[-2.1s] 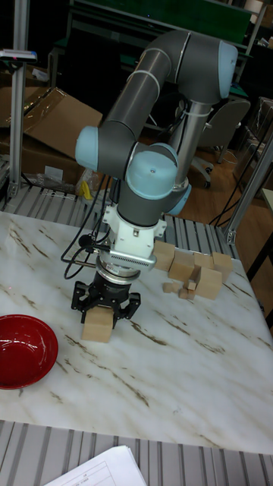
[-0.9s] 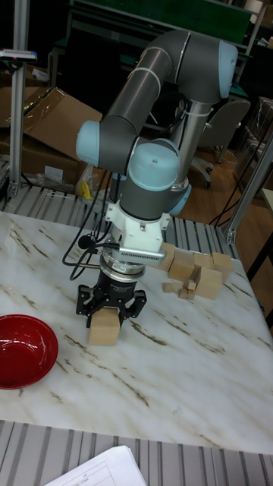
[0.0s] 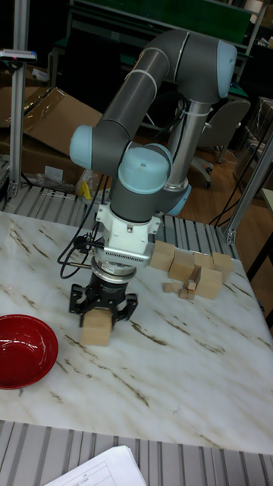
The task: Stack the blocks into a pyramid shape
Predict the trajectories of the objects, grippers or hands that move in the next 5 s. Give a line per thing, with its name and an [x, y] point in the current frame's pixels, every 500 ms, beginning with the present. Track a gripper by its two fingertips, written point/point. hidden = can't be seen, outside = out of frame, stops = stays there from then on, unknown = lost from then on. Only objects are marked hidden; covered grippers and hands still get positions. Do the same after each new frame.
black two-finger gripper: [81, 326]/[112, 330] [81, 328]/[112, 332] [81, 329]/[113, 334] [80, 328]/[114, 334] [77, 322]/[117, 325] [91, 313]/[129, 314] [109, 303]/[143, 303] [125, 303]/[148, 302] [145, 306]/[150, 306] [157, 318]/[162, 310] [168, 329]/[174, 313]

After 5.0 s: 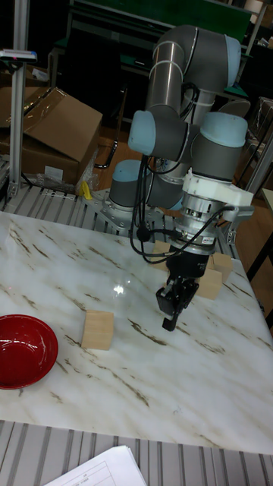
black two-finger gripper: [168, 329]/[174, 313] [182, 318]/[186, 311] [185, 303]/[188, 298] [180, 285]/[182, 278] [174, 266]/[177, 259] [173, 260]/[175, 251] [173, 260]/[176, 251] [173, 260]/[176, 250] [173, 254]/[176, 245] [172, 247]/[176, 239] [176, 252]/[179, 243]

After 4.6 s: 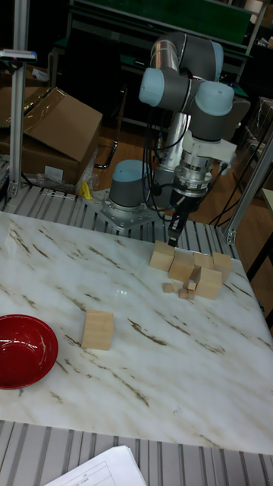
black two-finger gripper: [172, 246]/[176, 238] [177, 253]/[180, 244] [182, 261]/[184, 250] [171, 258]/[175, 247] [160, 255]/[166, 244] [151, 253]/[159, 242] [152, 255]/[160, 244] [153, 257]/[161, 246] [155, 259]/[163, 248] stops

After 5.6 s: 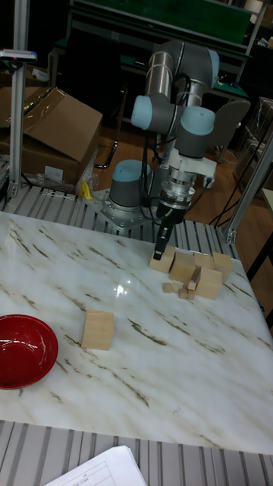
black two-finger gripper: [157, 259]/[164, 248] [156, 255]/[163, 244] [155, 251]/[162, 240] [156, 249]/[163, 238] [163, 257]/[169, 246] [166, 262]/[172, 250] [165, 261]/[172, 250] [164, 260]/[171, 250] [163, 260]/[171, 250] [162, 259]/[170, 250] [160, 259]/[169, 249]

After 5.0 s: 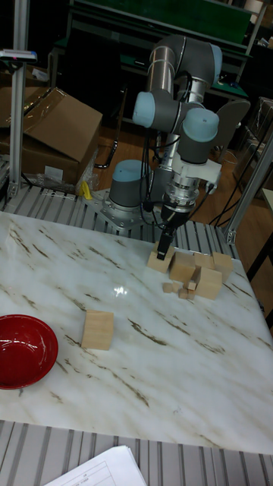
large wooden block: [161, 258] [162, 258] [163, 259] [162, 257] [157, 253] [153, 252] [151, 256] [148, 261] [147, 262] [147, 262] [145, 265]
black two-finger gripper: [160, 259]/[169, 249] [161, 261]/[170, 251] [162, 262]/[171, 252] [160, 261]/[170, 251] [155, 256]/[167, 246] [150, 255]/[164, 244] [147, 259]/[163, 248] [144, 263]/[161, 252] [142, 264]/[161, 253] [141, 264]/[162, 254] [139, 266]/[160, 257]

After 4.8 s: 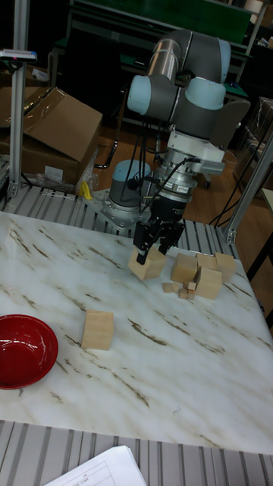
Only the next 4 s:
large wooden block: [147, 262] [144, 269] [140, 276] [142, 279] [145, 282] [151, 279] [158, 272] [156, 278] [151, 287]
black two-finger gripper: [140, 264]/[162, 255] [137, 271]/[158, 261] [134, 278]/[155, 267] [136, 281]/[157, 270] [137, 283]/[160, 274] [143, 281]/[167, 271] [150, 274]/[175, 264] [148, 281]/[173, 268] [144, 291]/[168, 275]

